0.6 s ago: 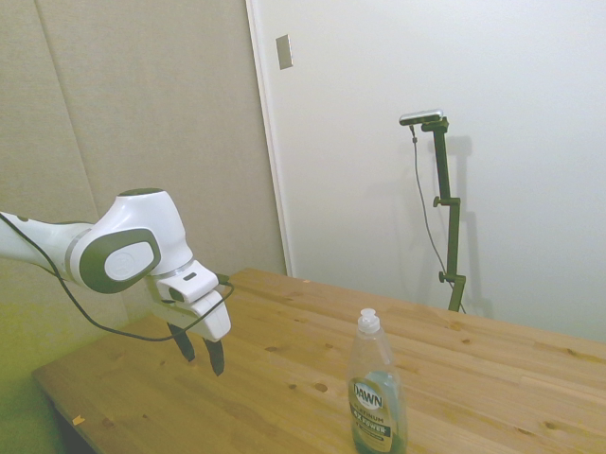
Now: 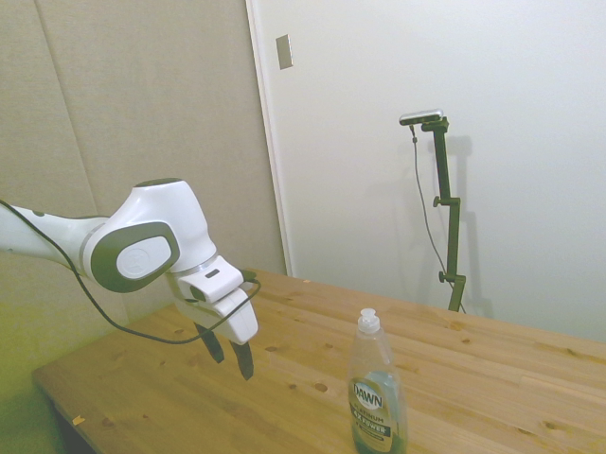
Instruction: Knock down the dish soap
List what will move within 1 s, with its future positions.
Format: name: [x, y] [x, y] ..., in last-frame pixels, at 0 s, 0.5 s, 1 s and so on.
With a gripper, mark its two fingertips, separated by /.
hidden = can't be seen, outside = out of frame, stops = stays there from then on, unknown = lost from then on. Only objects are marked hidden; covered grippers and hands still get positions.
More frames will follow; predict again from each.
gripper: [247, 372]/[222, 357] [294, 406]/[273, 392] [345, 402]/[338, 397]

